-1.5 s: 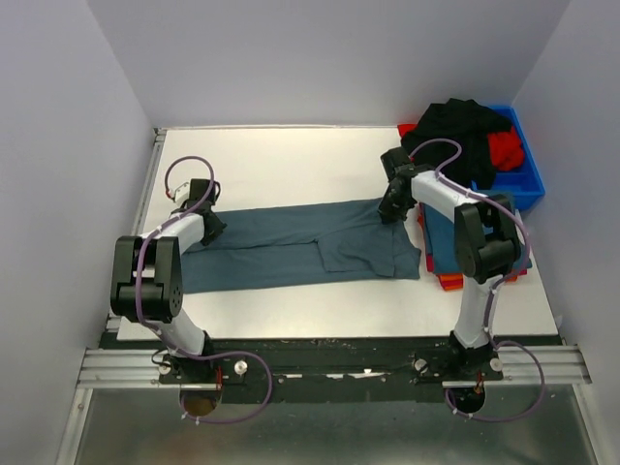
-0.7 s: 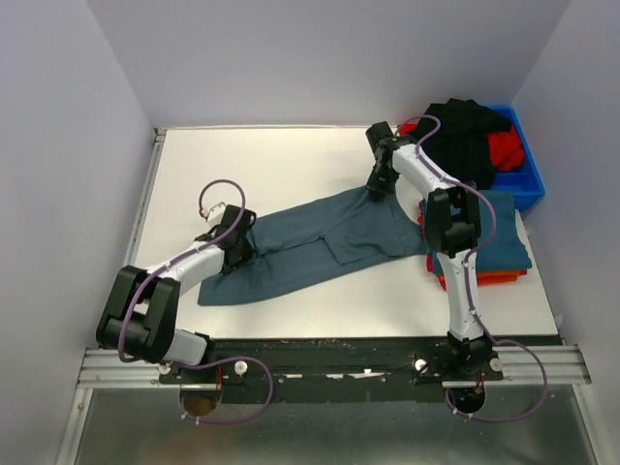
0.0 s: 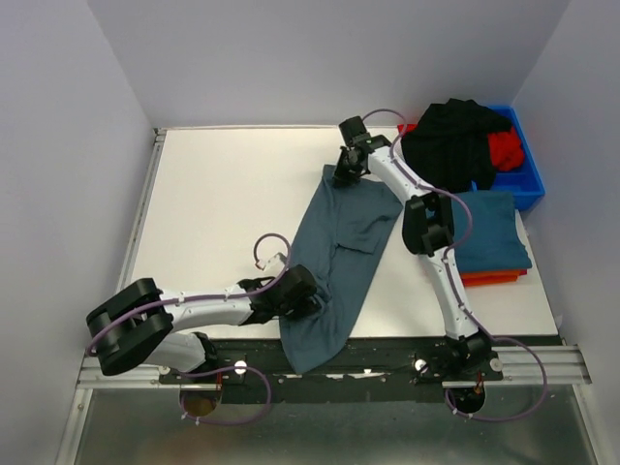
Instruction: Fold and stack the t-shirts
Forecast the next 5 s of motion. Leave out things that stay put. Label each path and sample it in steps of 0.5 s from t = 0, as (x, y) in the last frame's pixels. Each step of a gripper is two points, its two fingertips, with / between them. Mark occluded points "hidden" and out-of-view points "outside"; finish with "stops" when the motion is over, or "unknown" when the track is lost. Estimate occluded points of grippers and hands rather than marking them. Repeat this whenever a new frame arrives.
slate blue t-shirt: (336, 262) (332, 266) (328, 270) (327, 270) (327, 270) (327, 268) (324, 256) (325, 237) (318, 228) stops
robot's left gripper: (315, 310)/(315, 310) (289, 317)/(289, 317) (263, 254)/(270, 250) (272, 223)/(281, 219) (285, 233)/(291, 230) (294, 225)/(294, 225) (284, 216)/(284, 216) (280, 196)/(280, 196) (271, 191)/(278, 186) (264, 251)/(273, 246) (265, 302)/(274, 298)
robot's right gripper: (334, 187)/(334, 187) (300, 182)/(300, 182) (348, 191)/(353, 193) (374, 227)/(383, 231) (371, 228)/(376, 230) (372, 222)/(372, 222) (363, 200)/(363, 200) (355, 178)/(355, 178) (365, 185)/(373, 189) (360, 257)/(369, 260) (357, 312)/(366, 314)

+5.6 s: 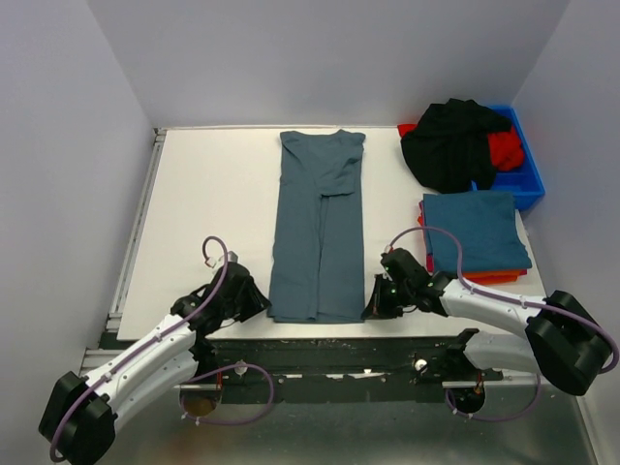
slate blue t-shirt: (318, 228) (318, 228) (321, 226) (322, 204) (322, 196) stops
robot's left gripper: (261, 309)/(270, 304) (272, 312)/(274, 312) (279, 302)/(279, 302) (280, 252)/(280, 252) (281, 212)/(281, 212) (281, 189)/(281, 189) (268, 190)/(288, 177) (265, 222)/(279, 213) (270, 236)/(281, 230) (278, 237)/(285, 233) (282, 238)/(282, 238)
robot's right gripper: (364, 316)/(364, 316) (365, 315)/(365, 315) (364, 301)/(364, 301) (371, 249)/(371, 249) (365, 206)/(365, 206) (365, 192)/(365, 192) (357, 177)/(376, 187) (365, 228)/(377, 232) (365, 238)/(369, 240) stops

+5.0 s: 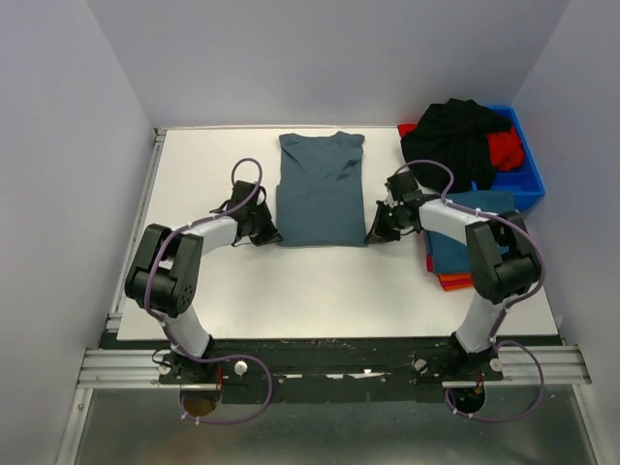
slate blue t-shirt: (322, 191) (333, 212) (336, 209) (336, 198) (337, 193) (337, 193) (337, 193) (337, 193) (335, 196) (363, 196) (413, 209)
robot's left gripper: (282, 238)/(282, 238) (288, 249)/(288, 249) (290, 215)/(290, 215) (294, 168)/(294, 168) (294, 165)/(313, 152) (289, 179)/(308, 169) (293, 177)/(308, 168) (299, 173)/(309, 167) (306, 172)/(306, 172) (311, 162)/(311, 162) (367, 187)/(367, 187)
robot's right gripper: (366, 241)/(366, 241) (380, 260)/(380, 260) (389, 226)/(389, 226) (384, 177)/(384, 177) (381, 156)/(393, 165) (382, 178)/(396, 187) (375, 176)/(385, 183) (377, 181)/(377, 181) (377, 183)/(377, 183) (397, 179)/(397, 179) (478, 175)/(478, 175)

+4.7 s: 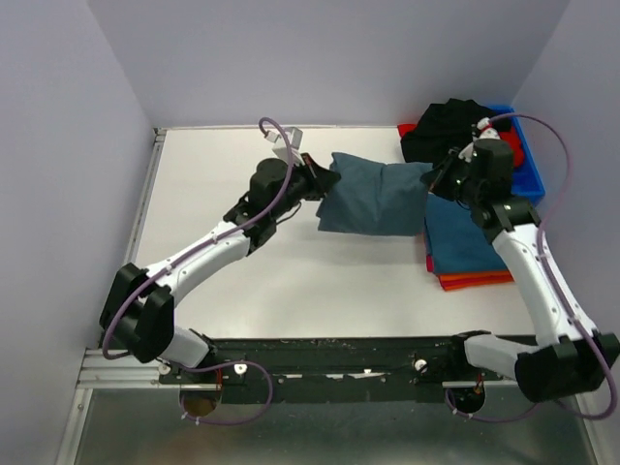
slate blue t-shirt: (376, 197) (446, 221) (478, 233) (484, 236) (488, 240) (488, 244) (484, 238) (481, 232) stops
robot's left gripper: (337, 173)/(337, 173) (401, 206)/(401, 206) (445, 230)/(445, 230) (445, 227)/(445, 227) (451, 238)/(451, 238) (454, 233)/(454, 233) (447, 217)/(447, 217) (428, 204)/(440, 201) (422, 196)/(429, 195) (450, 180)/(450, 180) (439, 208)/(439, 208)
robot's right gripper: (426, 177)/(426, 177) (509, 189)/(509, 189) (544, 207)/(544, 207) (546, 214)/(546, 214) (563, 218)/(563, 218) (554, 221)/(554, 221) (543, 209)/(543, 209) (519, 184)/(530, 192) (537, 188)/(537, 188) (523, 236)/(523, 236) (515, 256)/(515, 256)

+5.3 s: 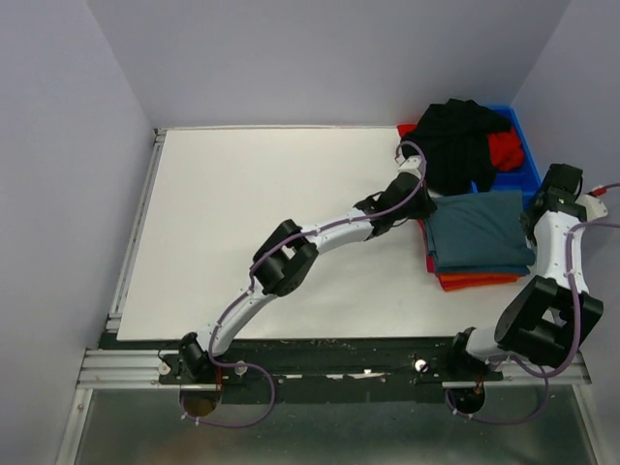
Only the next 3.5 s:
robot's left gripper: (434, 206)/(434, 206) (448, 236)/(448, 236) (452, 247)/(452, 247) (445, 256)/(445, 256) (391, 221)/(391, 221) (304, 228)/(333, 233) (265, 236)/(296, 237) (267, 232)/(298, 233)
robot's right gripper: (532, 234)/(532, 234) (516, 211)/(516, 211) (512, 209)/(512, 209) (511, 211)/(511, 211) (465, 171)/(476, 179) (372, 217)/(401, 219) (371, 241)/(398, 240) (368, 240)/(396, 239)

